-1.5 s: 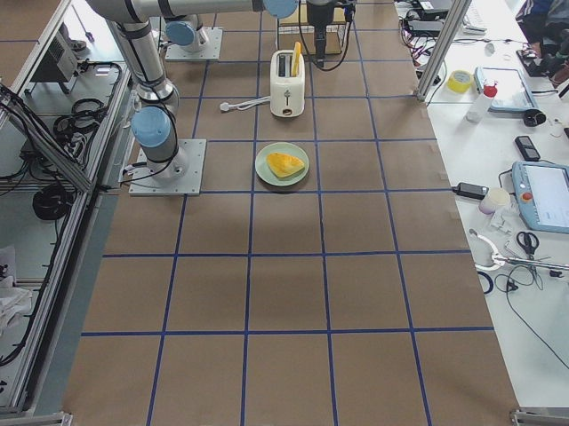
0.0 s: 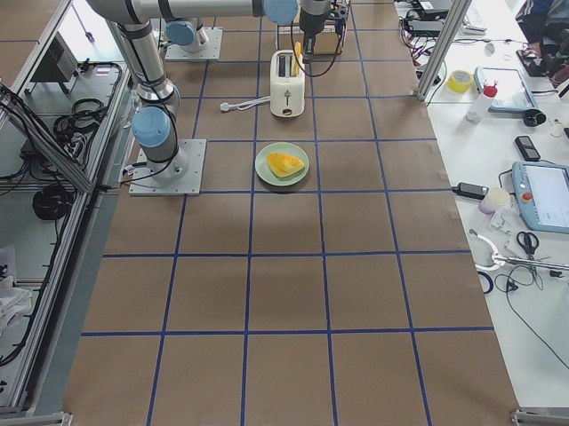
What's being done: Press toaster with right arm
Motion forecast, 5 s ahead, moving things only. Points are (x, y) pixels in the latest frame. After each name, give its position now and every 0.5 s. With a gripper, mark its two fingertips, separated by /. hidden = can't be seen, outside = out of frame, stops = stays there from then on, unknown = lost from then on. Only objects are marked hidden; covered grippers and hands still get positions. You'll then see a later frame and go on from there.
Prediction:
black robot gripper: (307, 63)/(307, 61) (297, 78)/(296, 76) (292, 87)/(290, 85) (291, 89)/(288, 89) (289, 92)/(287, 92) (289, 96)/(286, 96) (289, 100)/(286, 100) (291, 104)/(288, 103) (297, 104)/(295, 102) (304, 87)/(303, 85) (312, 67)/(311, 66)

